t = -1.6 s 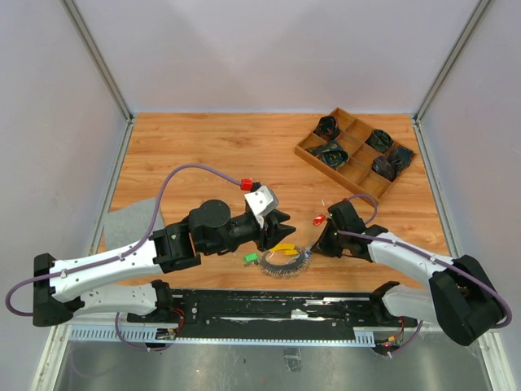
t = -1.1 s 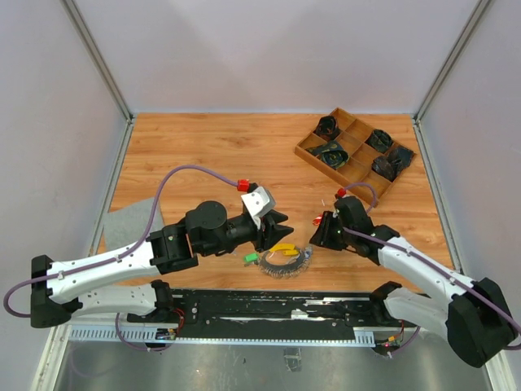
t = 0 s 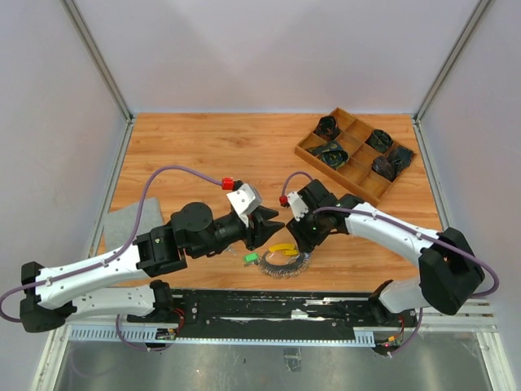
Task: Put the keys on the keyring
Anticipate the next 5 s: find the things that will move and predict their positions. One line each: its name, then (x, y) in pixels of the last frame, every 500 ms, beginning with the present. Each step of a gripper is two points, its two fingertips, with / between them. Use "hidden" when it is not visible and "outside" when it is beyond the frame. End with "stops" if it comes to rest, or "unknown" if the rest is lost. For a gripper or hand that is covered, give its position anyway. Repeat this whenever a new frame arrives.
large keyring with yellow grip: (284, 261) (284, 261) (282, 258) (275, 244) (274, 237) (274, 237) (274, 237) (273, 236) (273, 236) (272, 235) (279, 233)
key with blue tag: (309, 251) (309, 251) (307, 249) (301, 245) (302, 243) (302, 243) (302, 243) (300, 242) (299, 241) (299, 240) hidden
robot's left gripper: (278, 213)/(284, 222) (247, 197)/(254, 205) (244, 196)/(252, 204) (243, 196)/(252, 204) (248, 197)/(256, 205) (256, 200)/(264, 208) stops
robot's right gripper: (301, 251)/(309, 242) (284, 254)/(291, 238) (281, 248)/(285, 238) (276, 230)/(283, 224) (291, 215)/(301, 211) (303, 242)/(309, 240) (301, 243)/(306, 242) (300, 244)/(303, 243) (299, 244)/(302, 243) (298, 243)/(299, 243) (305, 235)/(306, 235)

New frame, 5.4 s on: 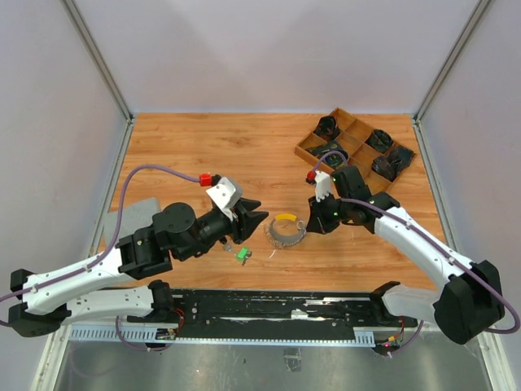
large keyring with yellow grip: (285, 231) (283, 239) (280, 247) (278, 249) (277, 249) (277, 248) (277, 248) (276, 248) (276, 248) (279, 246) (296, 234)
key with blue tag: hidden hidden (300, 207) (312, 217) (325, 233) (334, 242) stops
robot's left gripper: (260, 203)/(268, 211) (269, 207)/(280, 221) (275, 213)/(285, 228) (268, 210)/(279, 222) (267, 215)/(278, 224) (263, 215)/(274, 224) (262, 213)/(273, 223) (261, 213)/(273, 222) (261, 213)/(273, 222) (261, 213)/(272, 222) (259, 199)/(273, 214)
robot's right gripper: (307, 229)/(308, 229) (305, 217)/(305, 217) (308, 201)/(308, 201) (316, 210)/(317, 209) (328, 240)/(328, 240) (329, 243)/(339, 238) (303, 251)/(311, 246) (295, 248)/(302, 242) (297, 248)/(299, 247) (297, 242)/(297, 242) (291, 219)/(291, 219)

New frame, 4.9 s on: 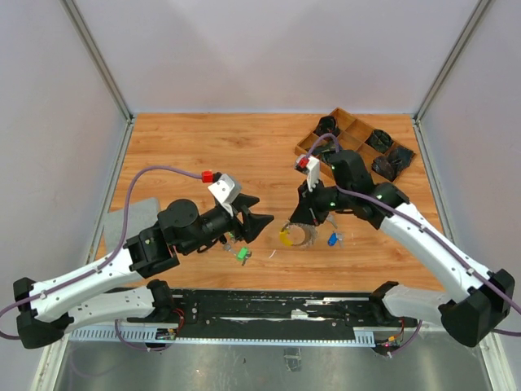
large keyring with yellow grip: (298, 234) (289, 233) (302, 229) (312, 229) (305, 231) (297, 234) (294, 235) (303, 233) (312, 237) (316, 237) (309, 233)
robot's left gripper: (259, 200)/(273, 215) (273, 191)/(282, 210) (285, 193)/(289, 210) (288, 200)/(289, 212) (297, 200)/(298, 209) (300, 201)/(301, 209) (302, 201)/(303, 210) (309, 200)/(309, 208) (315, 207)/(315, 215) (318, 208)/(319, 215) (319, 209)/(319, 209)
robot's right gripper: (291, 220)/(291, 220) (297, 214)/(297, 213) (304, 208)/(304, 208) (308, 206)/(308, 206) (306, 207)/(306, 206) (305, 208)/(305, 208) (308, 209)/(308, 208) (314, 211)/(314, 211) (317, 213)/(317, 212) (319, 213)/(319, 213) (320, 217)/(320, 207)

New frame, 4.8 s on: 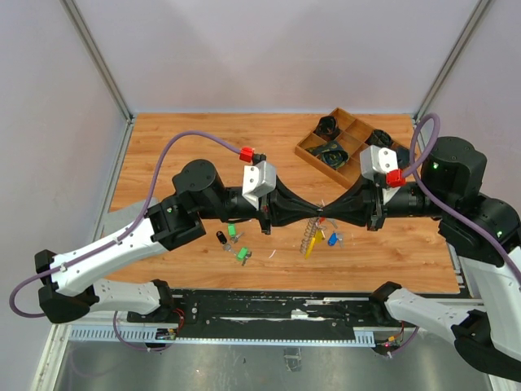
large keyring with yellow grip: (311, 235) (305, 229) (302, 232) (301, 234) (299, 234) (297, 234) (303, 230) (306, 234) (308, 239) stops
robot's left gripper: (319, 212)/(319, 212) (311, 212)/(311, 212) (304, 213)/(304, 213) (304, 212)/(304, 212) (304, 209)/(304, 209) (305, 209)/(305, 209) (306, 210)/(306, 210) (304, 205)/(305, 215) (297, 205)/(299, 215) (305, 206)/(308, 217) (308, 208)/(311, 217)
robot's right gripper: (319, 212)/(319, 212) (324, 216)/(326, 201) (321, 209)/(322, 194) (314, 211)/(313, 199) (309, 214)/(308, 205) (306, 212)/(306, 206) (307, 209)/(307, 209) (313, 210)/(313, 210) (313, 217)/(313, 217) stops

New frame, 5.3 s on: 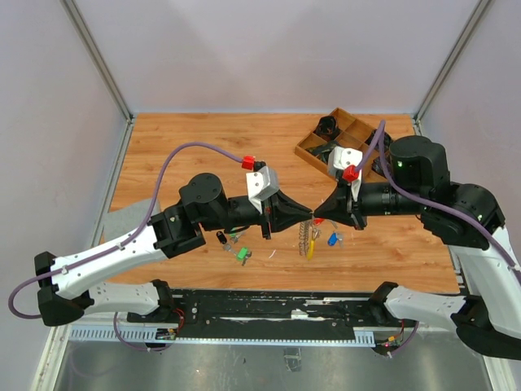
large keyring with yellow grip: (308, 237) (307, 235) (298, 228) (284, 225) (288, 224) (289, 224) (286, 225) (289, 225) stops
key with blue tag: (335, 239) (335, 239) (335, 239) (335, 239) (335, 239) (335, 239) (335, 239) (334, 239) (334, 239) (333, 236) (332, 223)
robot's left gripper: (312, 213)/(312, 215) (311, 214)/(311, 214) (303, 205)/(303, 205) (290, 198)/(290, 198) (289, 200)/(289, 200) stops
robot's right gripper: (314, 214)/(314, 214) (314, 214)/(315, 212) (329, 204)/(337, 191) (331, 225)/(342, 221) (332, 236)/(341, 233) (334, 235)/(340, 233) (334, 233)/(336, 233) (334, 231)/(336, 230) (334, 231)/(336, 230) (334, 232)/(334, 232) (335, 207)/(335, 207)

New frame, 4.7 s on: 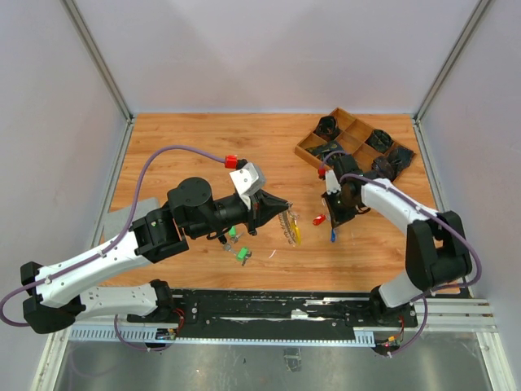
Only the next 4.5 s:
large keyring with yellow grip: (291, 225) (290, 219) (291, 215) (300, 222) (305, 225) (309, 226) stops
key with blue tag: (333, 234) (332, 214) (330, 200) (326, 218) (325, 221) (323, 221) stops
robot's left gripper: (288, 204)/(288, 204) (290, 195)/(290, 195) (296, 194)/(296, 194) (306, 208)/(306, 208) (308, 205)/(308, 205) (314, 208)/(314, 208) stops
robot's right gripper: (334, 226)/(334, 226) (341, 189)/(341, 189) (333, 197)/(334, 197) (328, 213)/(328, 213) (328, 213)/(328, 212) (324, 209)/(324, 209) (322, 205)/(322, 205) (322, 202)/(322, 202) (321, 202)/(321, 202) (324, 206)/(324, 205)

